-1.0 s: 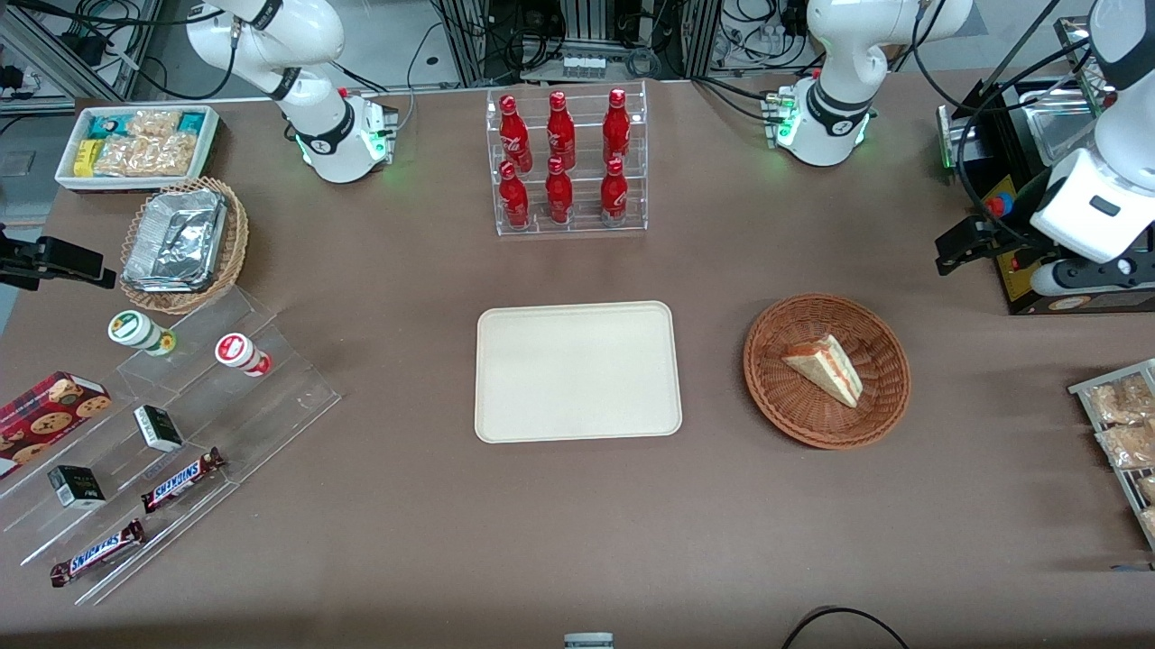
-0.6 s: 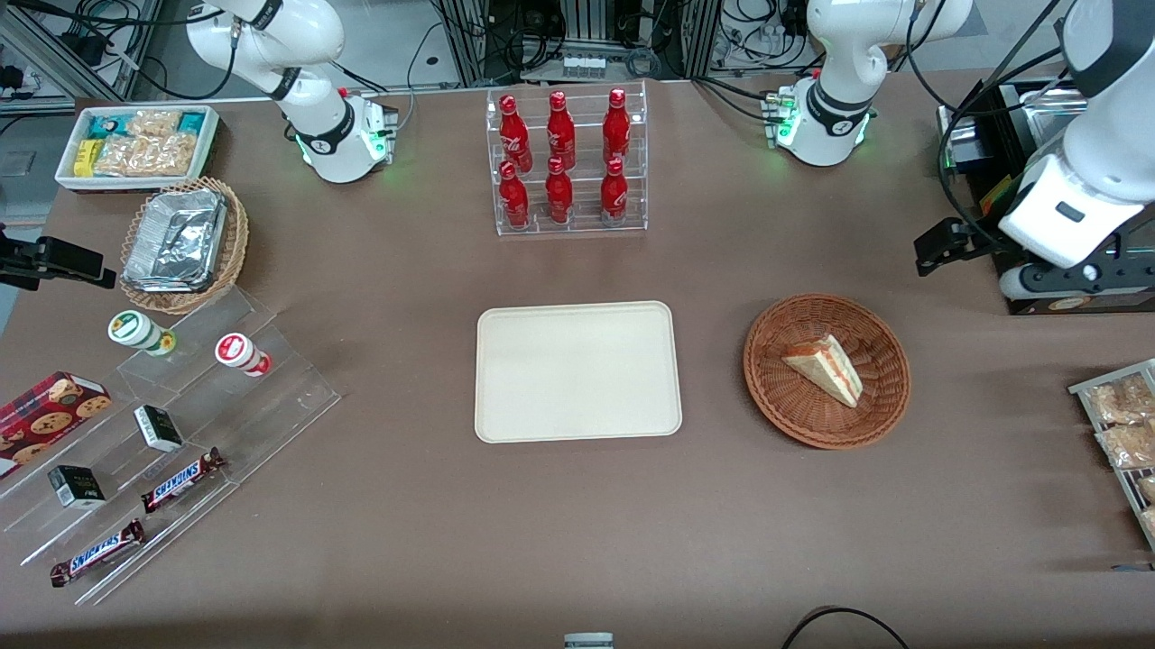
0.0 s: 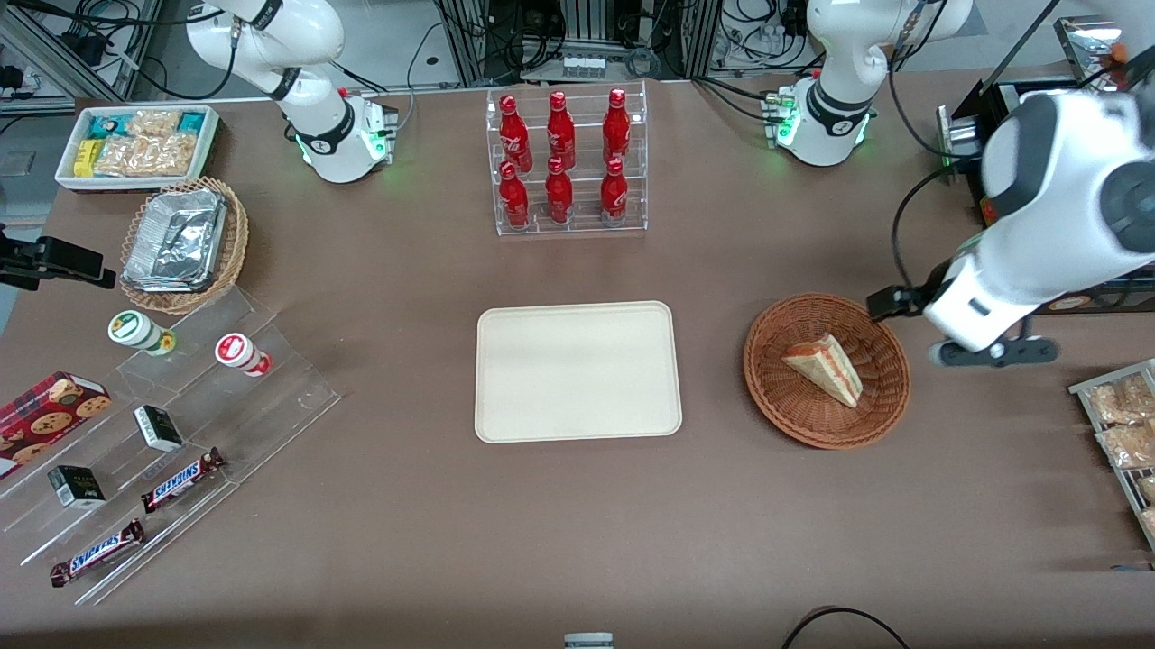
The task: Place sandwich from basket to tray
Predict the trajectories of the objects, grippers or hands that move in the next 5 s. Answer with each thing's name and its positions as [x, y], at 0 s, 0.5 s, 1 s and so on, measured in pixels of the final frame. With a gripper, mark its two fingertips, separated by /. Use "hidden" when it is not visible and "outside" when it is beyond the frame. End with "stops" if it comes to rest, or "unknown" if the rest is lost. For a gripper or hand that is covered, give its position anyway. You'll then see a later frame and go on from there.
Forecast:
wedge sandwich: [825, 370] [825, 370] [825, 370] [825, 370] [825, 370] [825, 370] [814, 368] [779, 369] [693, 374] [618, 376] [578, 372]
gripper: [876, 317]/[939, 313] [829, 350]/[883, 345] [825, 371]/[866, 344] [828, 379]/[848, 338] [813, 381]/[832, 340] [808, 375]/[822, 346] [805, 360]/[814, 347] [774, 354]/[781, 346] [679, 349]/[688, 344] [606, 349]/[616, 347] [570, 346]/[580, 344]

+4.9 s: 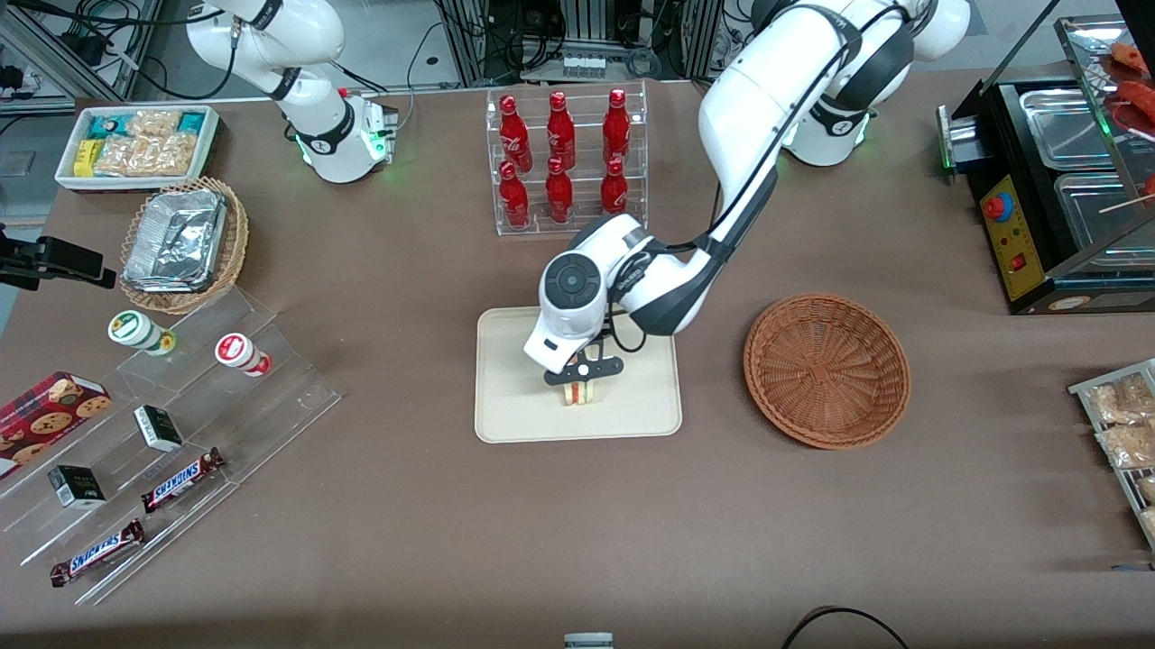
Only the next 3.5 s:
gripper: [571, 346]/[580, 344] [573, 352]/[583, 350] [569, 356]/[588, 350] [549, 354]/[598, 341] [588, 330]/[646, 318] [740, 343]/[804, 336] [852, 301]/[922, 305] [971, 255]/[1048, 267]

